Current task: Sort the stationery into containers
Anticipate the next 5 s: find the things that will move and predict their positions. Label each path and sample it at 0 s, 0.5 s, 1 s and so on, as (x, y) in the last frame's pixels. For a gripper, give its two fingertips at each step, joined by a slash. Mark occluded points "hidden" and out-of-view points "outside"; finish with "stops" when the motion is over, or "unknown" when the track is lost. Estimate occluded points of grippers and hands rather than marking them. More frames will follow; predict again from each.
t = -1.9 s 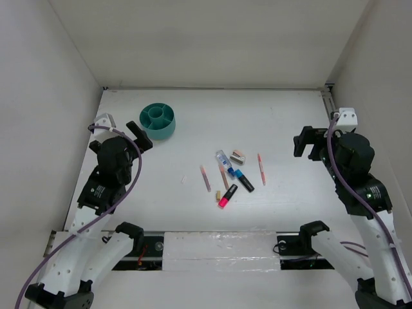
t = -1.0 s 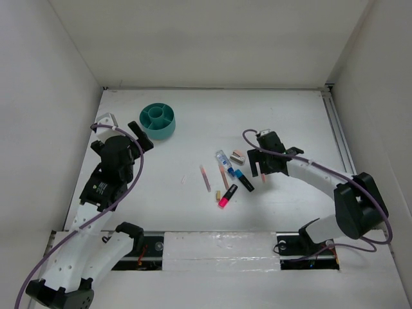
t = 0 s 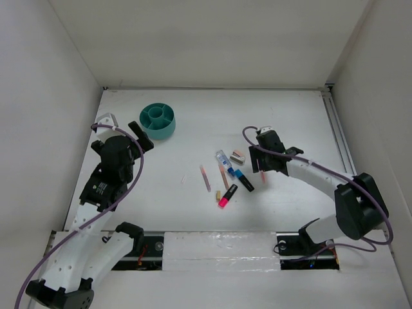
thin red-orange pen: (261, 169) (261, 169) (260, 169) (260, 167) (259, 156) (255, 156) (252, 160) stops
robot's left gripper: (120, 145)/(144, 133) (120, 144)/(144, 133) (118, 145)/(142, 133) (118, 144)/(142, 133) (147, 149)/(171, 142) (164, 164)/(185, 161) (170, 169)/(191, 169) (171, 174)/(188, 175) (172, 175)/(187, 176) (174, 175)/(188, 177) (178, 176)/(186, 177)
robot's right gripper: (255, 167)/(270, 164) (256, 173)/(269, 170) (256, 173)/(266, 171) (261, 172)/(261, 171) (259, 154)/(260, 154) (258, 160)/(258, 160) (253, 164)/(253, 164) stops

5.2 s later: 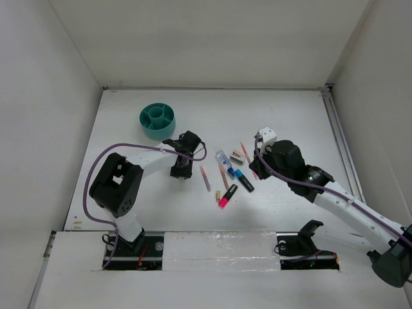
thin red-orange pen: (248, 160) (246, 161) (232, 164) (213, 164) (207, 160) (204, 158) stops
clear pen cap: (183, 180) (184, 175) (190, 152) (197, 123) (200, 127) stops
robot's left gripper: (180, 177)/(185, 177) (184, 177)/(185, 177) (195, 138)/(196, 138) (198, 125)/(199, 125) (200, 126)/(201, 126) stops
robot's right gripper: (250, 165)/(250, 165) (250, 165)/(251, 164) (230, 171)/(231, 171) (212, 168)/(212, 168) (204, 166)/(204, 166) (204, 164)/(204, 164) stops

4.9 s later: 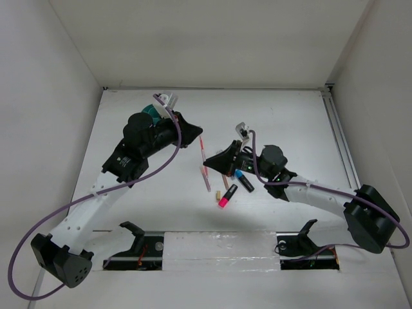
thin red-orange pen: (203, 156) (204, 153) (200, 151) (204, 146) (208, 142) (209, 139) (209, 136) (209, 135) (209, 134) (208, 133) (207, 131)
clear pen cap: (201, 130) (202, 130) (201, 128) (205, 124) (209, 120) (209, 116) (209, 113) (209, 111) (210, 110) stops
robot's left gripper: (201, 128)/(202, 128) (202, 128)/(202, 128) (201, 126)/(202, 126) (203, 123)/(204, 124) (209, 119)/(210, 120) (209, 117)/(210, 117) (210, 113)/(210, 113) (209, 107)/(210, 108) (209, 107)/(209, 108) (211, 109)/(212, 110) (206, 119)/(214, 125)
robot's right gripper: (204, 162)/(204, 162) (203, 158)/(203, 158) (199, 154)/(199, 154) (201, 150)/(201, 150) (208, 145)/(208, 144) (209, 141)/(209, 141) (209, 138)/(209, 138) (209, 134)/(209, 134) (208, 134)/(208, 134) (207, 135)/(207, 134) (208, 129)/(208, 129)

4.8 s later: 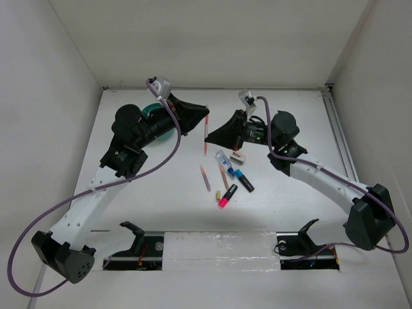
thin red-orange pen: (206, 135) (208, 124) (201, 125) (195, 127) (192, 133) (189, 136) (187, 124) (185, 112) (177, 90) hidden hidden
clear pen cap: (207, 111) (210, 102) (202, 103) (195, 106) (191, 112) (187, 116) (183, 103) (179, 91) hidden hidden hidden
robot's left gripper: (208, 110)/(209, 111) (197, 117)/(214, 128) (196, 129)/(212, 140) (191, 128)/(207, 142) (189, 127)/(205, 140) (187, 127)/(200, 137) (197, 132)/(198, 133) (199, 127)/(200, 128) (180, 80)/(181, 80) (149, 76)/(150, 76) (147, 82)/(148, 81)
robot's right gripper: (206, 136)/(206, 135) (207, 127)/(207, 127) (207, 122)/(207, 122) (193, 135)/(193, 135) (192, 139)/(192, 138) (189, 146)/(189, 146) (189, 146)/(189, 146) (198, 154)/(199, 134) (222, 151)/(235, 135) (230, 168)/(242, 149) (230, 176)/(242, 158)

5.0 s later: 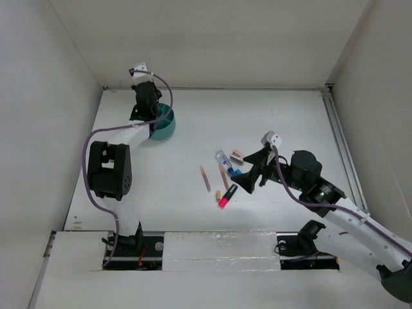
purple highlighter with peach cap: (205, 178) (205, 178) (205, 178) (205, 178) (205, 178) (205, 178) (205, 178) (205, 178) (203, 178) (200, 170) (187, 155)
robot's left gripper: (147, 83)/(148, 83) (146, 90)/(147, 90) (150, 96)/(151, 95) (149, 98)/(151, 97) (147, 100)/(157, 97) (137, 87)/(160, 77) (120, 72)/(140, 57) (117, 142)/(137, 128) (120, 142)/(140, 128) (132, 140)/(152, 129) (163, 142)/(177, 138)
robot's right gripper: (230, 176)/(242, 159) (232, 178)/(244, 160) (233, 179)/(244, 161) (233, 180)/(245, 162) (233, 180)/(245, 162) (228, 177)/(241, 162) (210, 166)/(223, 155) (205, 178)/(212, 172) (202, 181)/(205, 179) (203, 177)/(203, 177) (187, 153)/(188, 152)

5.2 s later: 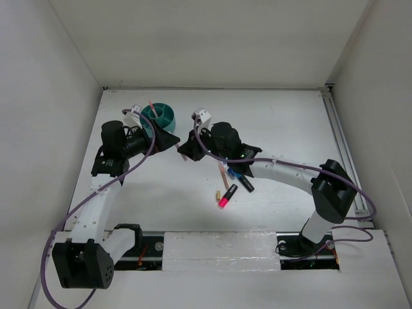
purple highlighter with peach cap: (179, 149) (169, 146) (156, 125) (144, 95) (147, 99) (152, 106) (155, 111) stops
robot's left gripper: (165, 143)/(179, 138) (172, 142)/(174, 141) (160, 126)/(162, 125) (145, 81)/(147, 80) (147, 86)/(149, 85) (150, 95)/(151, 94) (143, 98)/(159, 93) (116, 64)/(140, 55) (122, 99)/(144, 88) (125, 114)/(147, 104) (127, 114)/(149, 105)
robot's right gripper: (178, 149)/(179, 148) (169, 150)/(170, 150) (178, 162)/(190, 150) (197, 164)/(210, 152) (209, 166)/(222, 153) (217, 165)/(230, 152) (223, 163)/(237, 152) (226, 171)/(238, 166) (220, 172)/(230, 167) (219, 180)/(226, 176) (222, 180)/(224, 178)

